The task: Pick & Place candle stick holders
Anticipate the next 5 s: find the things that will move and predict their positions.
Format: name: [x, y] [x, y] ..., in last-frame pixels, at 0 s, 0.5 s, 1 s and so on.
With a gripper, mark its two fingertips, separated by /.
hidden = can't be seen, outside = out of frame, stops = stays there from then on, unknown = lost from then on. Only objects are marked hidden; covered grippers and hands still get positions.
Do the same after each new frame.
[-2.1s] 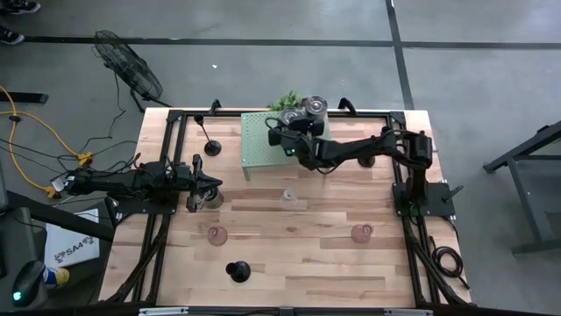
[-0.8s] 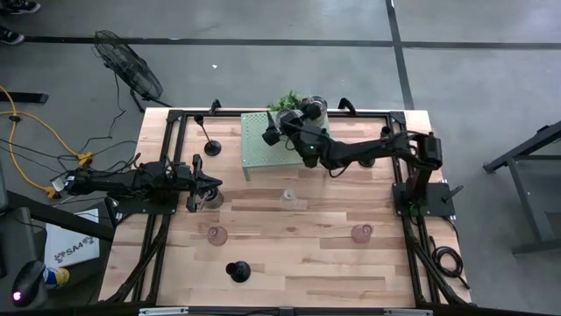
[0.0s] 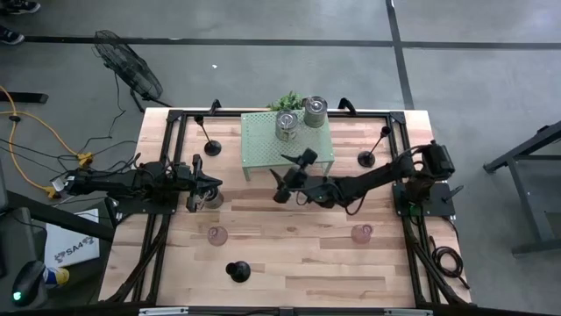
robot's right gripper: [271, 169]/[280, 156] [266, 169]/[271, 160] [274, 155]/[274, 154] [280, 142]/[280, 142] [284, 134]/[284, 134] [285, 129]/[285, 129] [285, 126]/[285, 126] [280, 137]/[280, 137] [307, 131]/[307, 131] [317, 157]/[317, 157] [318, 179]/[318, 179]

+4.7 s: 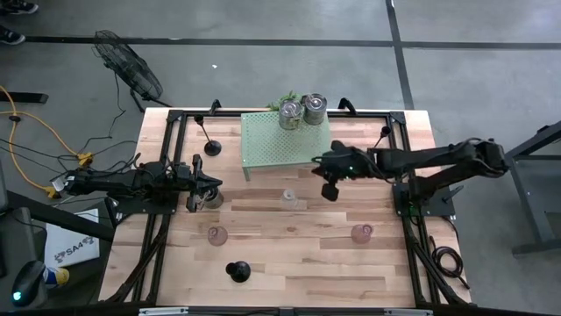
robot's left gripper: [222, 183]/[222, 183] [222, 183]/[222, 183] [222, 183]/[222, 183] [222, 183]/[222, 183] [222, 183]/[222, 183] [222, 183]/[222, 183] [222, 183]/[222, 183] [222, 183]/[222, 183] [221, 186]/[221, 186] [222, 183]/[222, 183] [218, 161]/[221, 171]
robot's right gripper: [311, 172]/[311, 172] [322, 183]/[322, 183] [332, 190]/[332, 190] [340, 189]/[340, 189] [346, 192]/[346, 192] stops

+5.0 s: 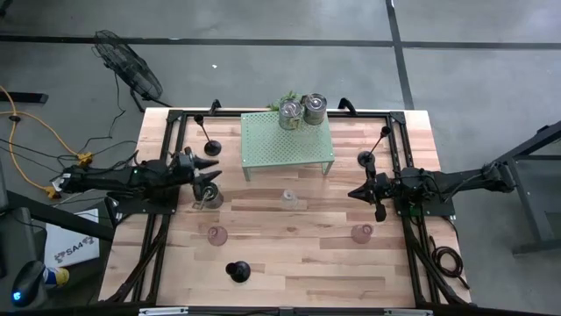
robot's left gripper: [218, 162]/[221, 171] [214, 160]/[222, 174] [193, 176]/[209, 185] [193, 186]/[211, 193] [202, 186]/[218, 195] [205, 180]/[221, 189] [201, 180]/[218, 191] [200, 181]/[218, 192] [200, 187]/[218, 198] stops

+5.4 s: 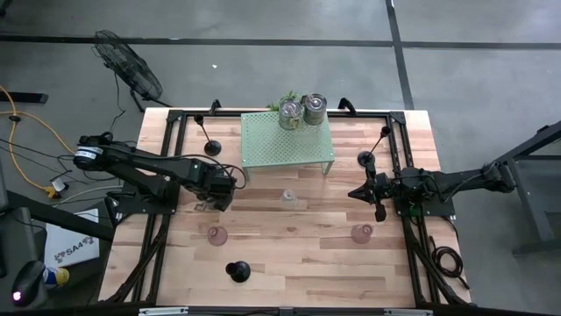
silver metal candle holder: [210, 197] [211, 197] [209, 186] [214, 162] [233, 143] [252, 123] [257, 119] [261, 122] stops
robot's left gripper: [203, 190]/[219, 201] [203, 191]/[220, 201] [203, 177]/[220, 187] [206, 152]/[223, 163] [221, 125]/[237, 137] [245, 110]/[260, 122] [247, 110]/[263, 122] [252, 112]/[268, 124] [255, 109]/[271, 123] [257, 102]/[273, 116] [244, 91]/[262, 106]

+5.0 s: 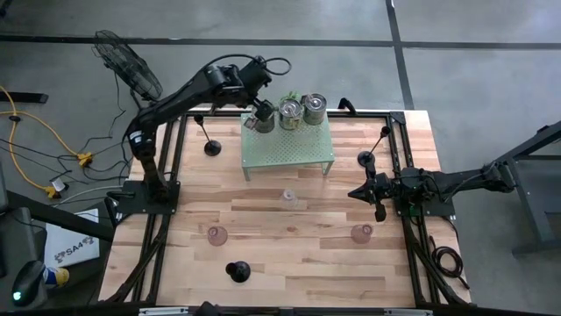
robot's left gripper: [244, 91]/[262, 106] [219, 100]/[240, 113] [192, 112]/[215, 117] [185, 119]/[208, 122] [187, 127]/[210, 132] [194, 135]/[215, 142] [194, 130]/[215, 135] [200, 125]/[219, 132] [202, 125]/[214, 129] [205, 126]/[210, 128] [208, 127]/[208, 127]

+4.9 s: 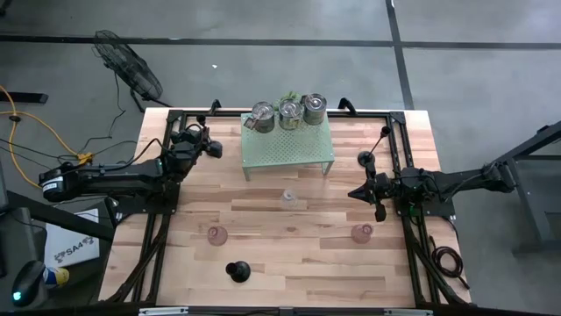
thin black candlestick holder: [209, 137] [212, 134] [214, 127] [221, 126] [232, 130] [243, 133] [252, 129] stops
robot's left gripper: [207, 127]/[209, 127] [208, 125]/[208, 125] [213, 114]/[214, 114] [218, 114]/[219, 114] [229, 120]/[229, 121] [243, 121]/[243, 121] [252, 117]/[252, 118] [253, 116]/[253, 117] [253, 117]/[254, 117] [253, 117]/[254, 117] [251, 112]/[256, 119]

